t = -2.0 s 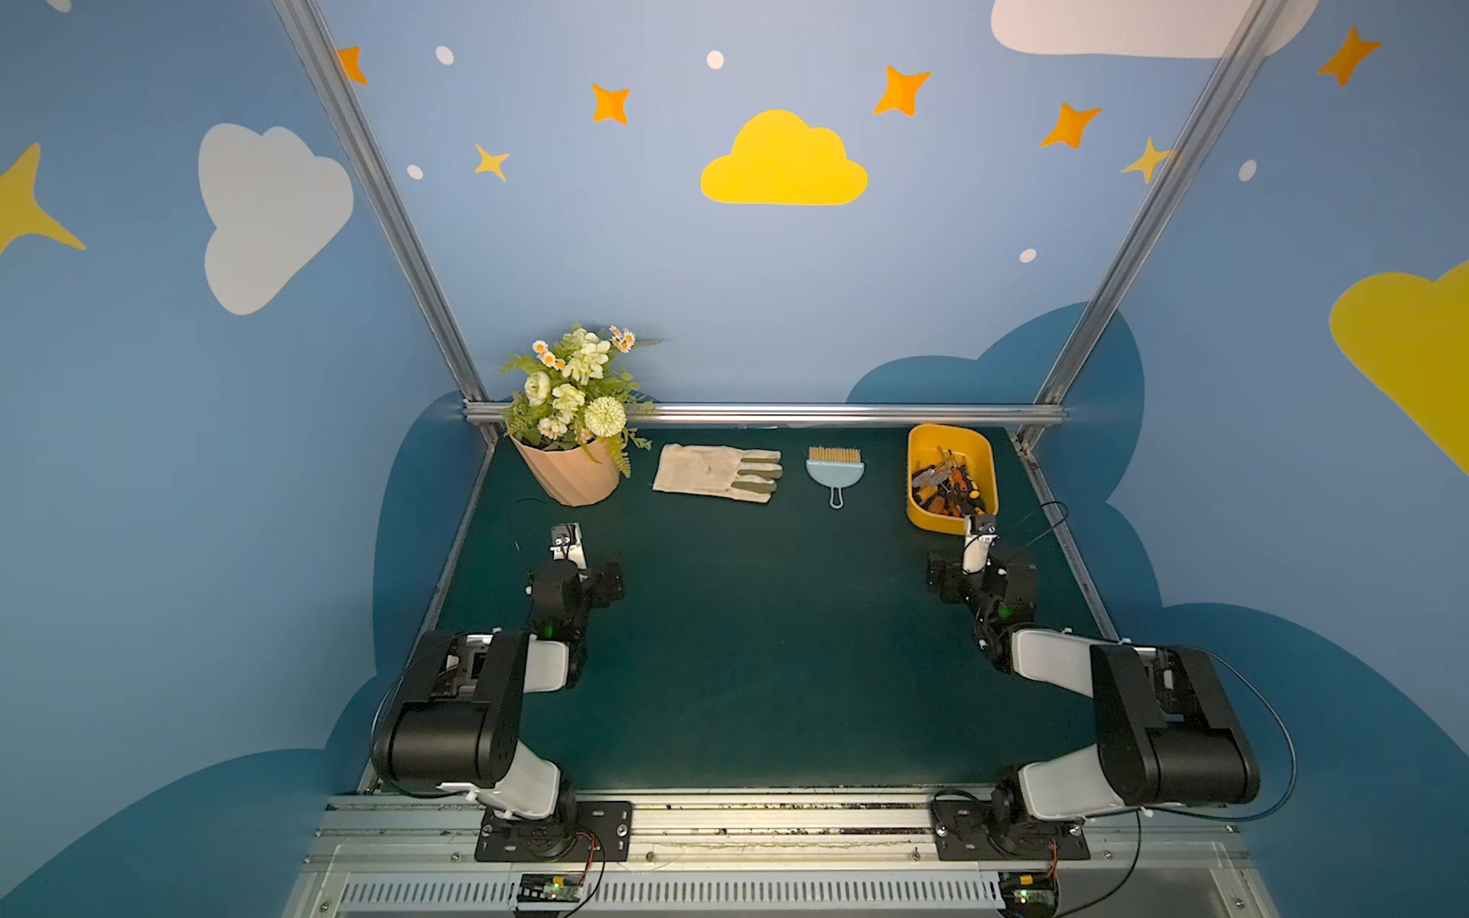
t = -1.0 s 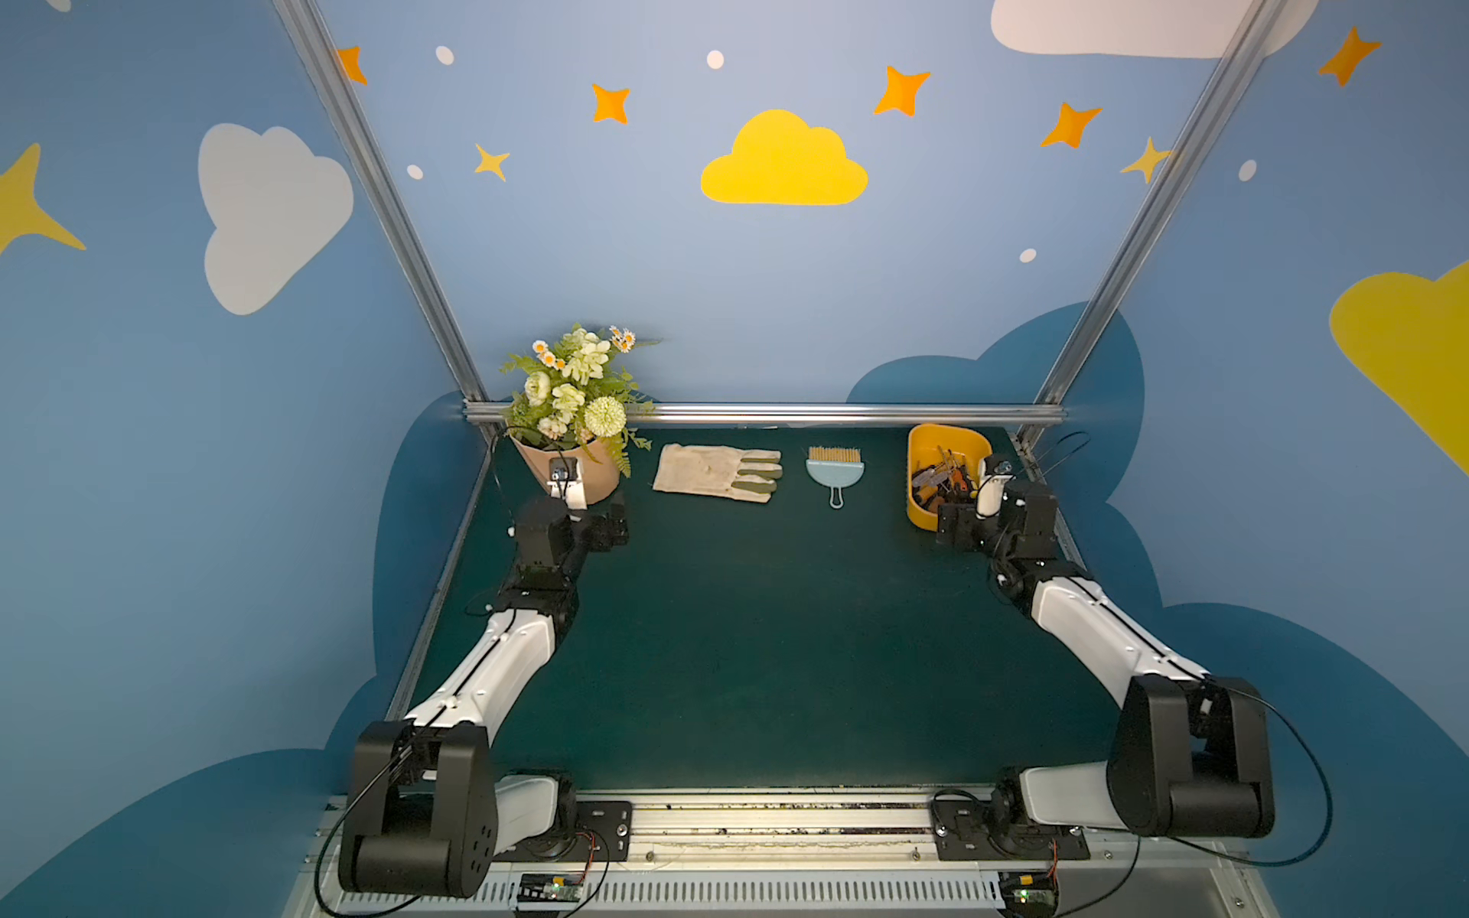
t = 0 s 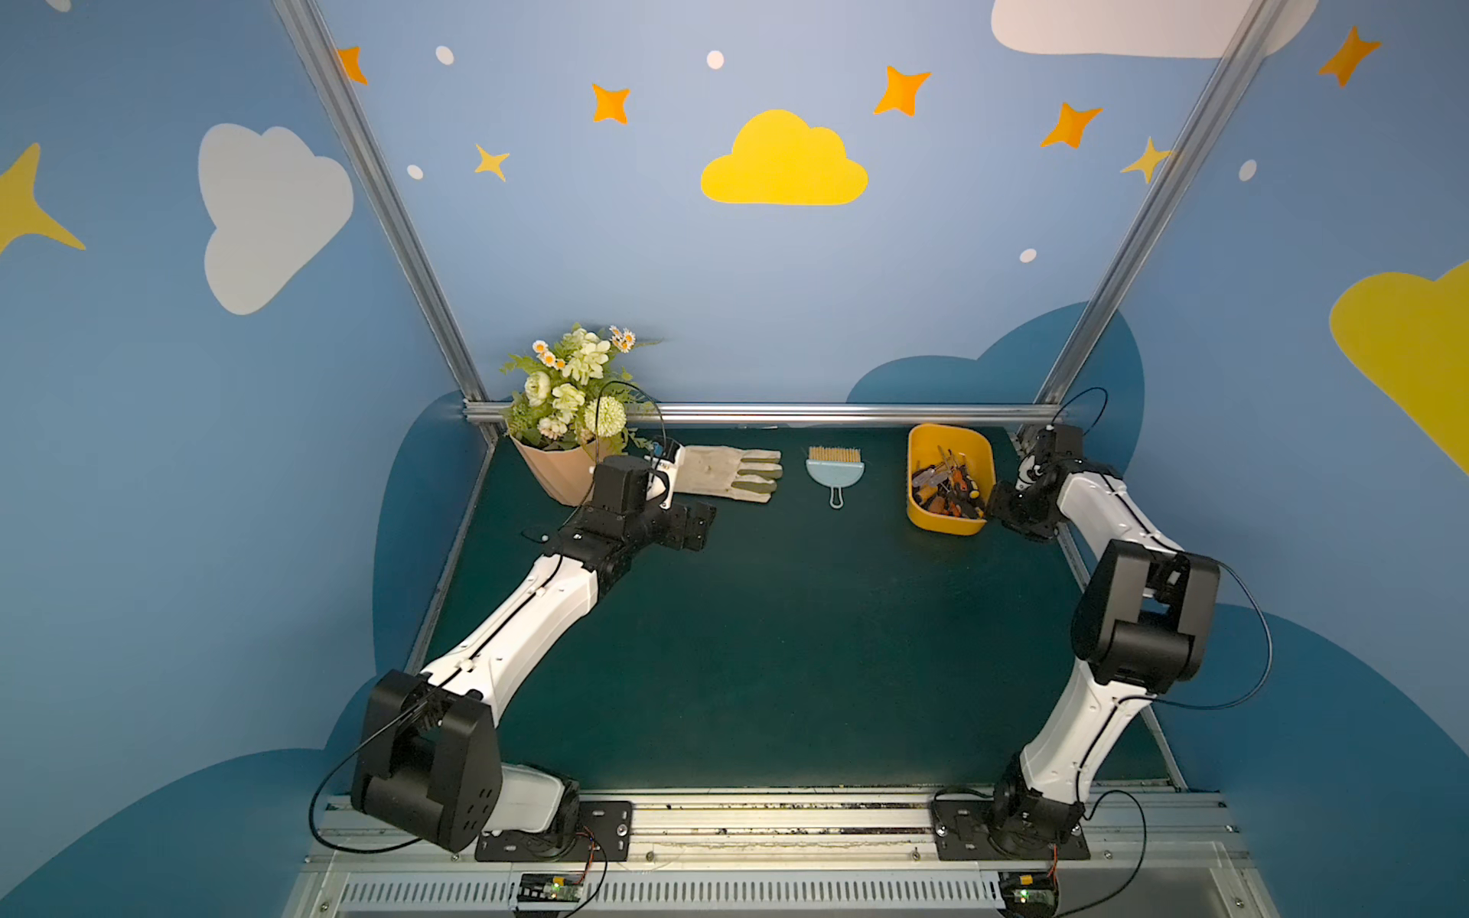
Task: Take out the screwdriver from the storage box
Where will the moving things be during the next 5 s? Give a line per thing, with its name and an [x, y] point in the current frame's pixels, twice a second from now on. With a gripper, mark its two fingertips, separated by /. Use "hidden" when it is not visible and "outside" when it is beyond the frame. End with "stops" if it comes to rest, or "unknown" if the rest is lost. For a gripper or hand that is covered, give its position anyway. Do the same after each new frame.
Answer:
yellow storage box: [950, 480] [950, 480] [950, 482] [937, 506] [916, 537] [880, 562] [831, 574] [790, 574] [774, 581] stops
orange-handled screwdriver: [955, 489] [955, 489] [955, 491] [942, 519] [922, 553] [887, 580] [840, 592] [799, 592] [783, 599] stops
black and yellow screwdriver: [966, 489] [966, 489] [966, 491] [955, 517] [936, 551] [903, 576] [856, 588] [815, 588] [796, 592] stops
clear-handled screwdriver: [948, 489] [948, 489] [948, 491] [935, 517] [915, 549] [880, 574] [831, 585] [790, 585] [774, 592] stops
left gripper: [705, 542]/[714, 516] [702, 576]/[714, 551] [701, 582]/[712, 557] [706, 576]/[717, 549] [720, 568]/[731, 539] [738, 569]/[747, 539] [741, 576]/[746, 546] [753, 576]/[755, 546] [748, 581]/[751, 553] [728, 585]/[737, 571] [716, 585]/[729, 576]
right gripper: [994, 519]/[987, 503] [990, 512]/[978, 503] [989, 510]/[978, 504] [978, 535]/[967, 531] [961, 567]/[949, 563] [928, 590]/[914, 586] [881, 599]/[868, 594] [840, 597]/[829, 592] [824, 601]/[813, 597] stops

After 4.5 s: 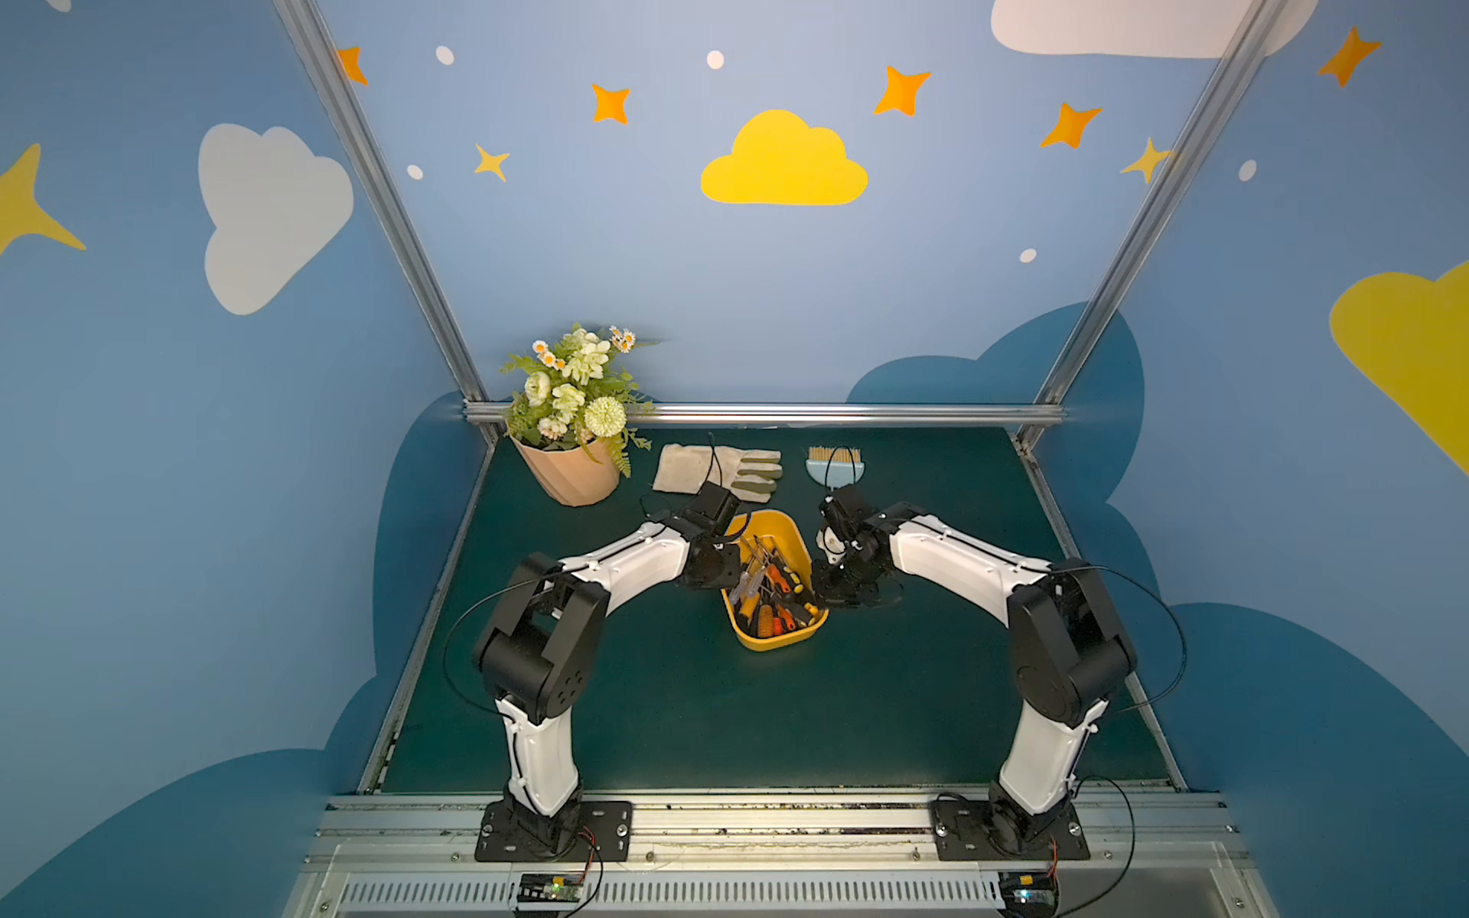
yellow storage box: [774, 581] [764, 582] [758, 584] [756, 584] [750, 579] [743, 574] [741, 573] stops
orange-handled screwdriver: [783, 599] [771, 601] [765, 603] [763, 602] [758, 599] [753, 597] stops
black and yellow screwdriver: [796, 592] [788, 597] [784, 600] [781, 600] [775, 597] [768, 594] [766, 593] stops
clear-handled screwdriver: [774, 592] [764, 594] [758, 596] [756, 595] [750, 591] [743, 587] [740, 587] stops
left gripper: [728, 585]/[737, 571] [716, 585]/[729, 576] [710, 585]/[724, 578] [708, 585]/[722, 578] [703, 585]/[717, 578] [697, 585]/[711, 578] [695, 584]/[709, 577] [693, 584]/[707, 577] stops
right gripper: [824, 601]/[813, 597] [816, 605]/[804, 600] [808, 596]/[797, 589] [792, 586]/[780, 572] [771, 583]/[760, 567] [756, 583]/[746, 567] [759, 586]/[749, 570] [762, 588]/[751, 572] [766, 589]/[754, 573] [776, 584]/[763, 570] [758, 595]/[744, 583]

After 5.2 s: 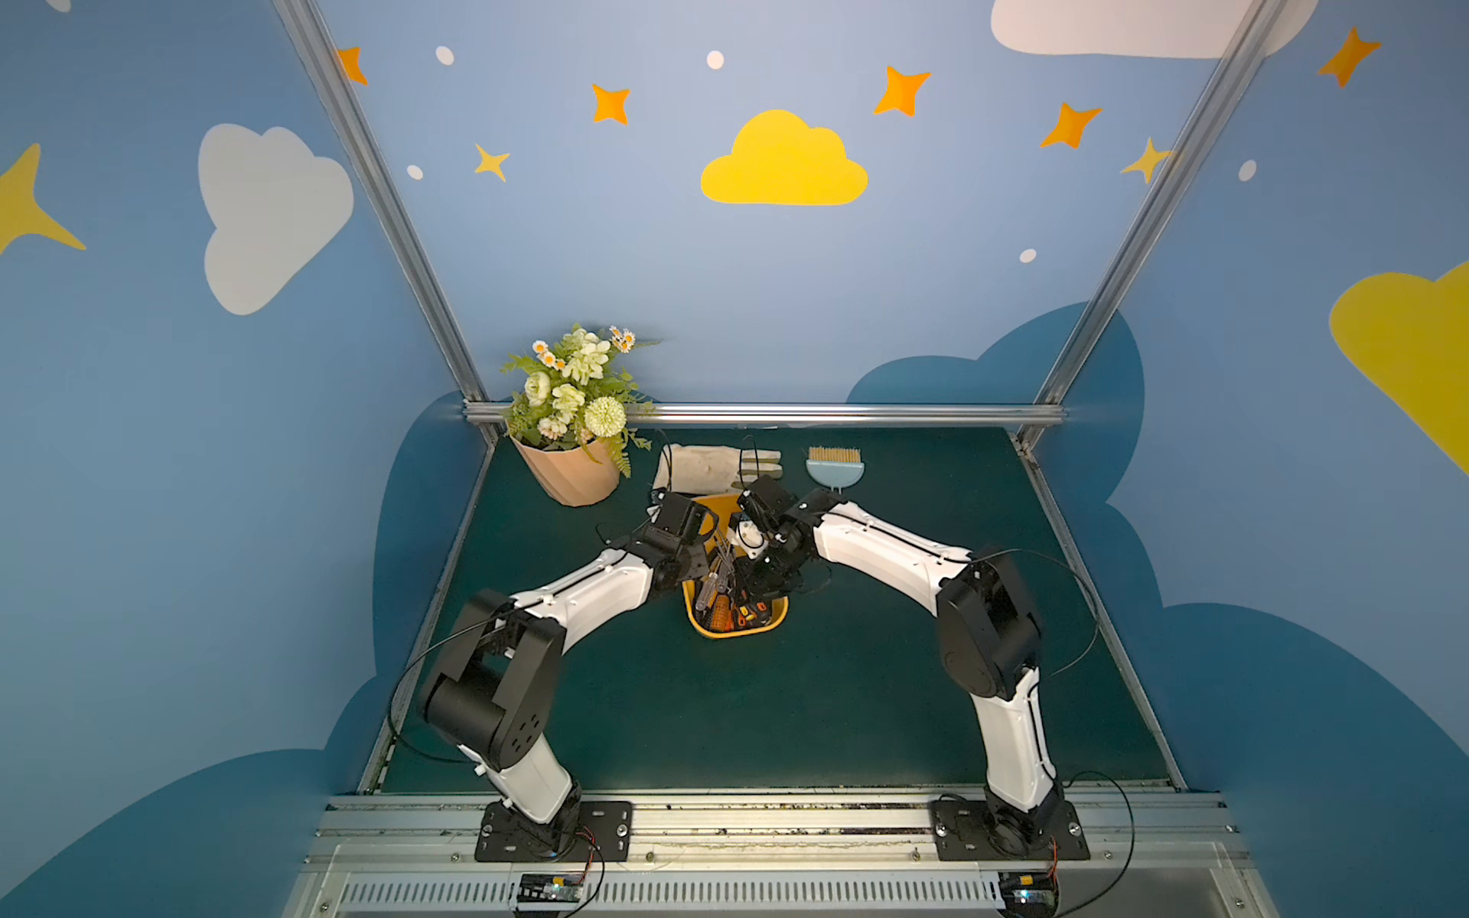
orange-handled screwdriver: [746, 590] [746, 590] [751, 588] [761, 573] [844, 559] [873, 584] [873, 588] stops
right gripper: [748, 601]/[734, 590] [746, 599]/[737, 592] [755, 592]/[745, 587] [766, 580]/[756, 575] [849, 568]/[837, 566] [877, 590]/[866, 590] [879, 588]/[865, 588] [879, 586]/[861, 586] [879, 583]/[857, 583] [835, 583]/[814, 580] [780, 583]/[760, 577]

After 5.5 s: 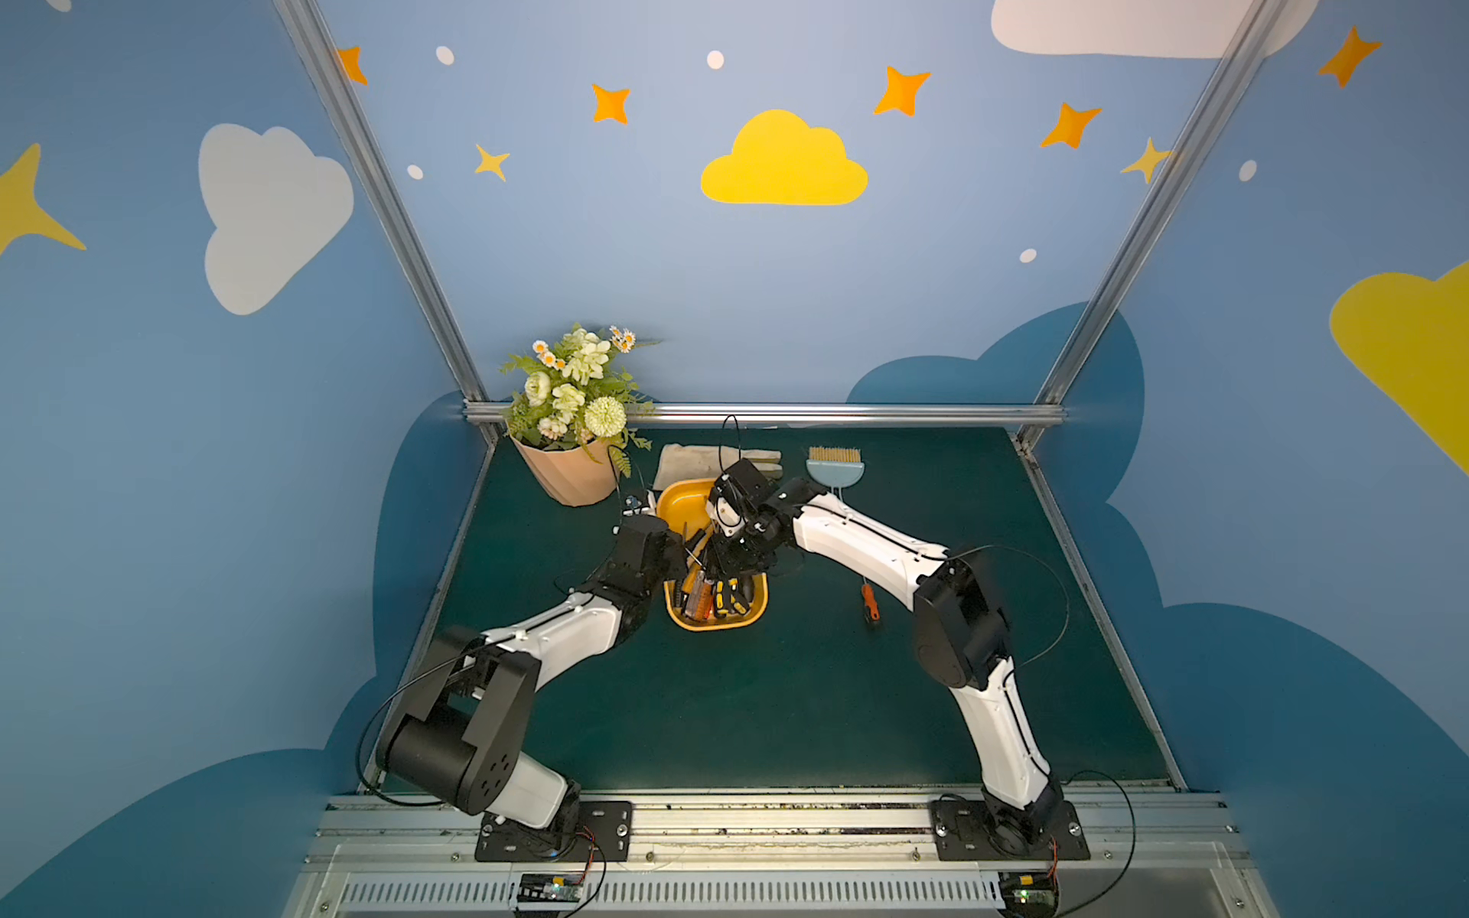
black and yellow screwdriver: [728, 585] [725, 590] [730, 588] [730, 581] [735, 573] [749, 562] [768, 551] [840, 555] [891, 578] stops
right gripper: [725, 583]/[707, 574] [732, 594]/[714, 588] [734, 583]/[725, 578] [739, 577]/[729, 572] [740, 572]/[730, 567] [753, 562]/[744, 558] [773, 549]/[763, 546] [845, 553]/[835, 551] [895, 574]/[885, 572] stops

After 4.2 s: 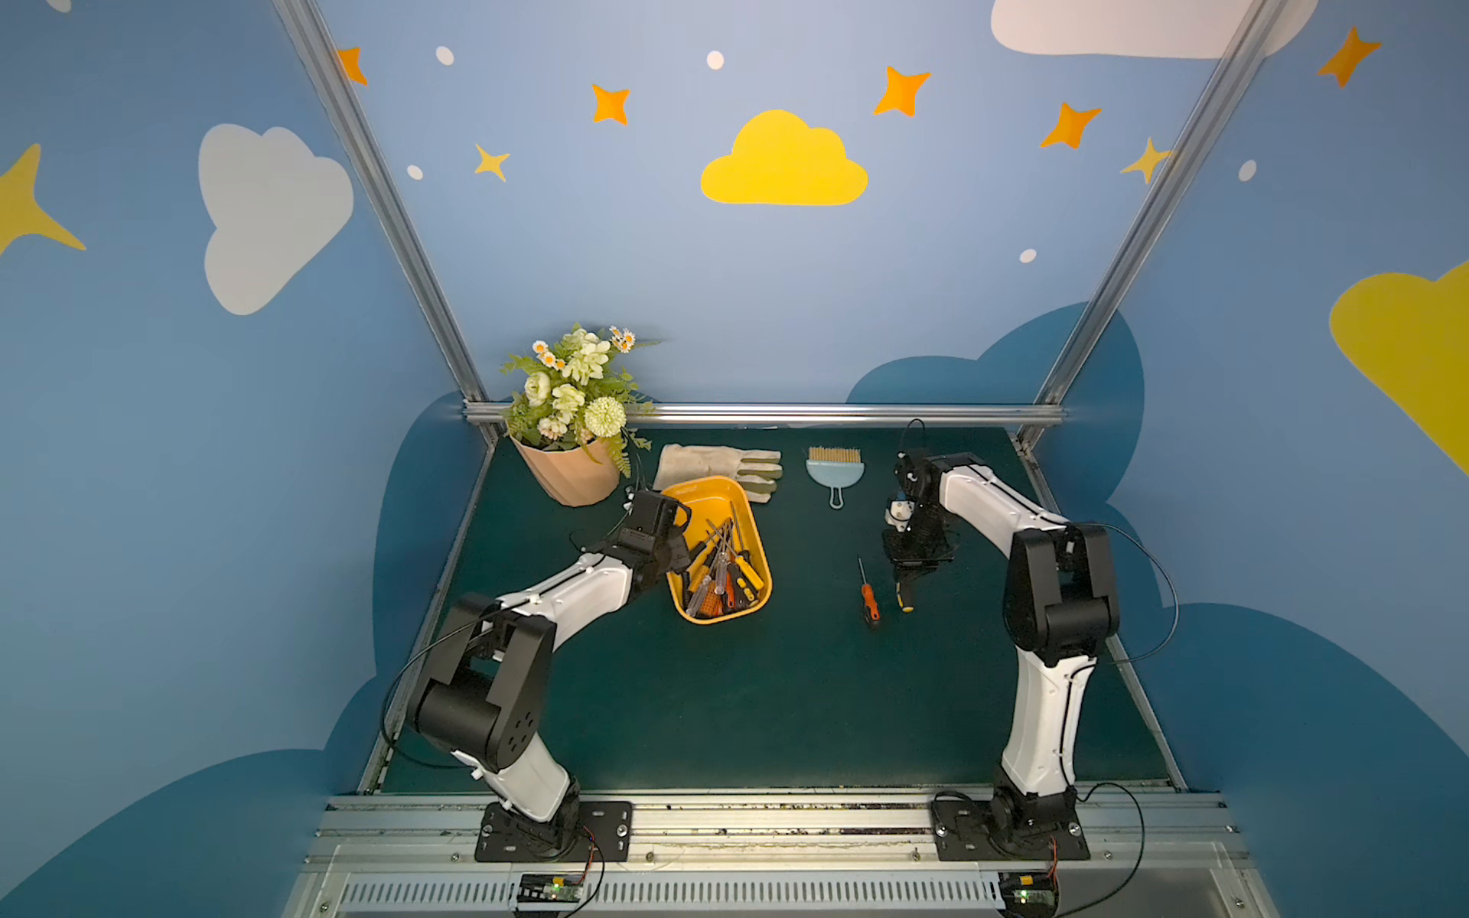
right gripper: [904, 576]/[893, 574] [902, 572]/[891, 570] [901, 568]/[889, 566] [902, 569]/[887, 566] [904, 564]/[882, 560] [855, 542]/[835, 534] [798, 542]/[781, 532] [761, 555]/[745, 546] [736, 575]/[720, 566] stops

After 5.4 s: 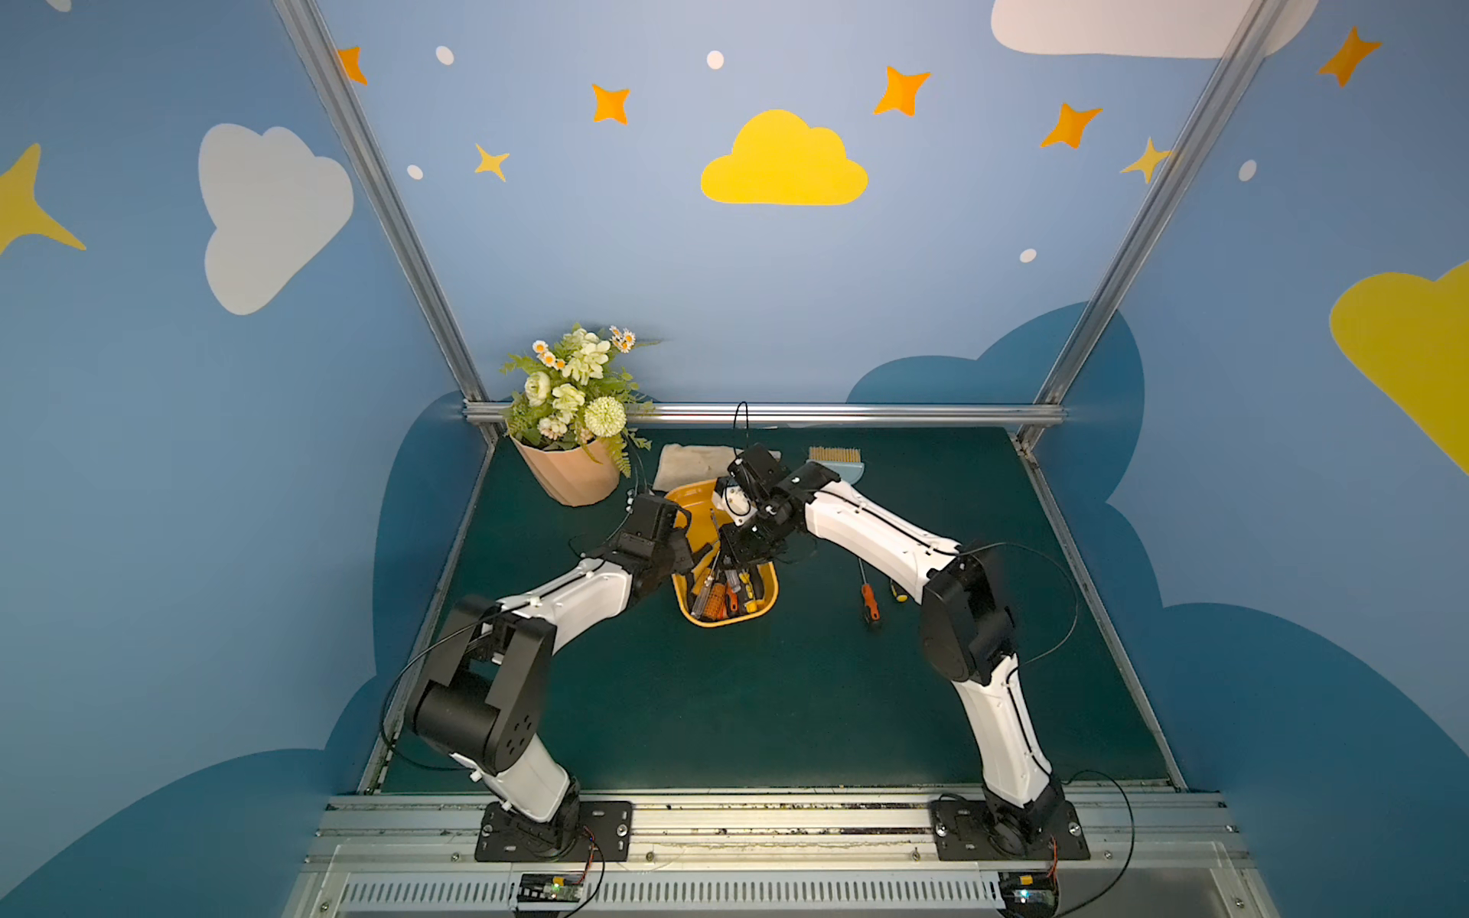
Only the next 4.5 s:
clear-handled screwdriver: [732, 578] [732, 581] [732, 581] [731, 582] [730, 583] [728, 577] [726, 567] [743, 560] [785, 554] [852, 558]
right gripper: [734, 569]/[718, 562] [732, 583]/[716, 576] [732, 584]/[714, 574] [732, 588]/[716, 580] [732, 590]/[721, 584] [731, 582]/[722, 579] [730, 570]/[721, 568] [747, 563]/[738, 561] [790, 559]/[781, 557] [857, 561]/[847, 559]

